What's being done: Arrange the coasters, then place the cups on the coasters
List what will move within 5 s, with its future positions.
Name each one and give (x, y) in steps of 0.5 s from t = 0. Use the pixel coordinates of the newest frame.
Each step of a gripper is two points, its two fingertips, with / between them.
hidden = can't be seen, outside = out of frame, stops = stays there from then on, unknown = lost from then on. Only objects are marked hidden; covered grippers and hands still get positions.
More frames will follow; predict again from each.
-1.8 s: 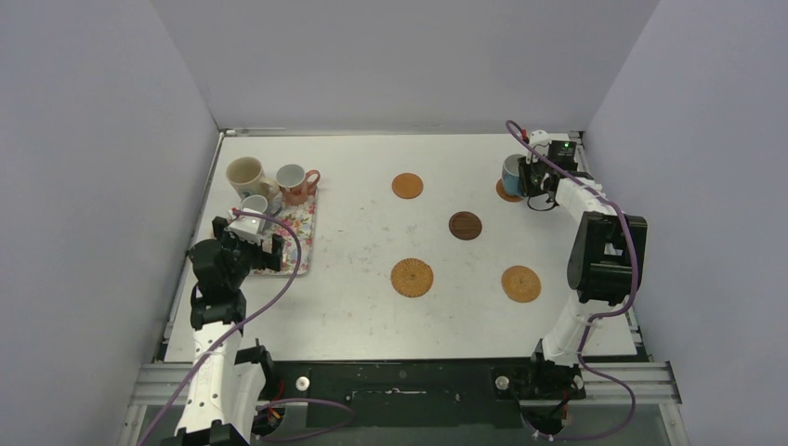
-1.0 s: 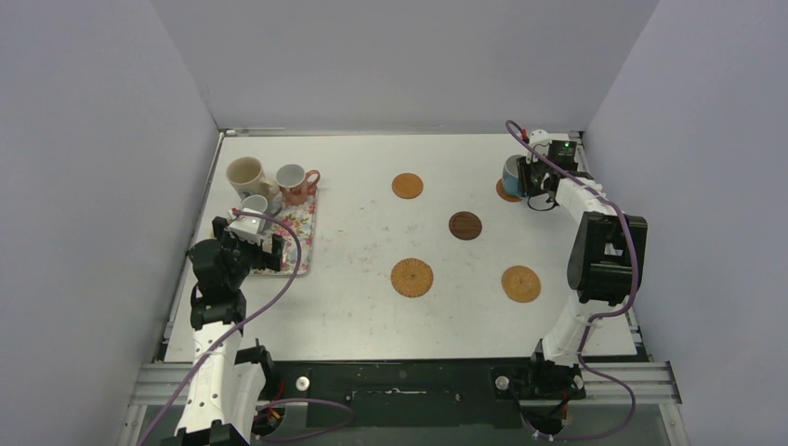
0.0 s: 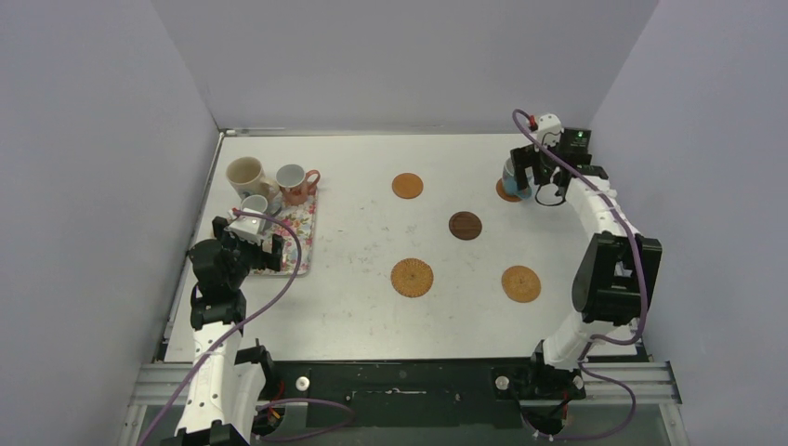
pink mug: (294, 184) (294, 184) (294, 184) (294, 184) (294, 184) (294, 184) (296, 186) (299, 185) (310, 175) (326, 173) (348, 191)
robot's left gripper: (246, 227)/(283, 239) (243, 194)/(280, 212) (304, 152)/(329, 176) (321, 150)/(335, 172) (311, 170)/(320, 191) (312, 175)/(315, 181) (314, 177)/(316, 181) (315, 175)/(317, 180) (319, 159)/(321, 164) (342, 167)/(344, 171) (367, 186)/(368, 191)
robot's right gripper: (516, 177)/(549, 166) (519, 170)/(554, 155) (512, 217)/(544, 193) (506, 232)/(534, 206) stops

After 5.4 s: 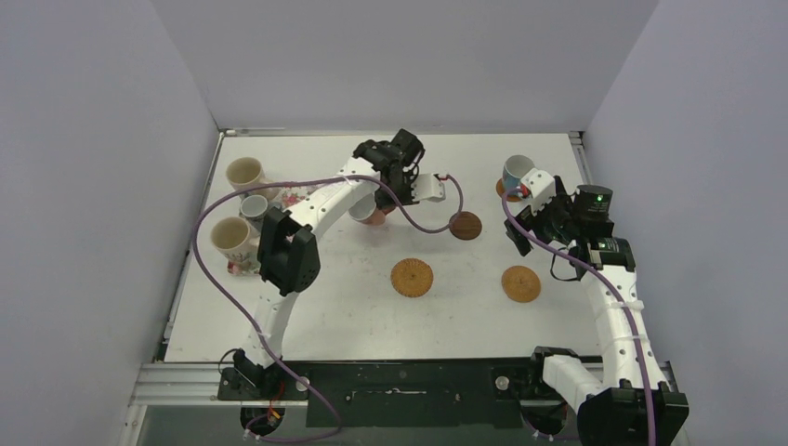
pink mug: (368, 207) (380, 218) (385, 217) stops
robot's left gripper: (387, 203)/(387, 208) (400, 216)/(400, 221) (402, 214)/(401, 222) (404, 207)/(403, 224) (412, 199)/(411, 232) (402, 171)/(407, 211) (324, 165)/(350, 197) (265, 203)/(302, 215) (274, 213)/(309, 224) (288, 202)/(320, 218) (296, 211)/(325, 227)
robot's right gripper: (508, 232)/(537, 205) (508, 232)/(537, 205) (508, 230)/(538, 204) (508, 230)/(538, 204) (509, 229)/(539, 203) (512, 221)/(545, 200) (508, 215)/(539, 195) (460, 198)/(484, 174) (424, 201)/(442, 173) (415, 210)/(432, 183) (414, 206)/(432, 179)

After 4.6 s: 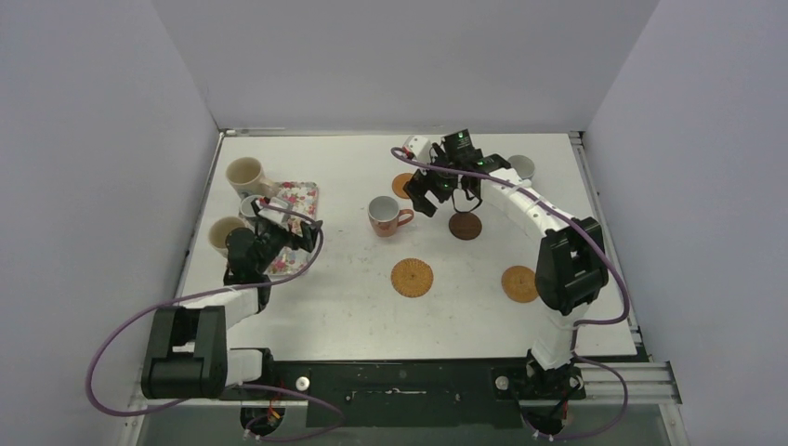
robot's left gripper: (290, 204)/(322, 219) (297, 211)/(326, 228) (295, 221)/(324, 237) (284, 226)/(316, 236) (277, 226)/(310, 233) stops
robot's right gripper: (415, 208)/(432, 181) (413, 205)/(431, 178) (407, 207)/(425, 182) (407, 207)/(424, 181) (412, 217)/(424, 187) (419, 222)/(423, 190) (412, 229)/(414, 201) (408, 228)/(409, 200) (405, 228)/(406, 201) (404, 226)/(405, 200) (400, 223)/(401, 201)

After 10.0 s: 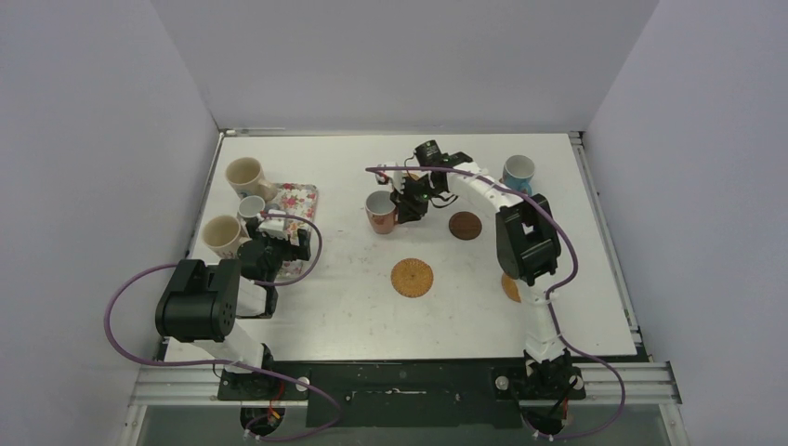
pink mug: (383, 212) (384, 201) (390, 185) (395, 169) (400, 158) (404, 155) (408, 155) (414, 156) (409, 161) (409, 166) (409, 168)
robot's left gripper: (276, 225)/(309, 231) (276, 225)/(309, 231) (276, 225)/(309, 231) (276, 225)/(309, 231) (278, 228)/(311, 234) (280, 205)/(313, 215) (301, 194)/(330, 220) (288, 224)/(319, 250) (291, 233)/(320, 262) stops
robot's right gripper: (398, 221)/(398, 218) (400, 213)/(401, 209) (405, 194)/(407, 190) (410, 175)/(413, 171) (414, 171)/(417, 167) (420, 169)/(423, 165) (416, 166)/(419, 162) (420, 168)/(424, 165) (417, 176)/(420, 174) (417, 183)/(420, 180) (418, 184)/(421, 182)

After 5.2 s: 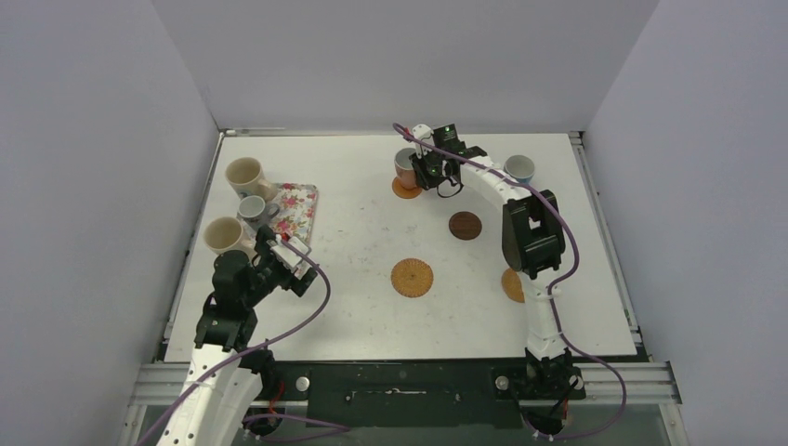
robot's left gripper: (289, 235)/(319, 263) (290, 236)/(319, 264) (291, 236)/(320, 264) (291, 236)/(320, 264) (291, 236)/(320, 264) (292, 236)/(320, 264) (289, 234)/(319, 261) (281, 223)/(314, 247) (284, 191)/(311, 218) (273, 181)/(298, 207) (248, 191)/(281, 207)
robot's right gripper: (418, 184)/(421, 182) (415, 187)/(418, 184) (416, 187)/(419, 185) (416, 188)/(420, 185) (415, 185)/(420, 182) (412, 185)/(422, 177) (409, 189)/(432, 171) (425, 199)/(447, 172) (443, 235)/(455, 202) (459, 253)/(465, 219) (460, 257)/(463, 222)

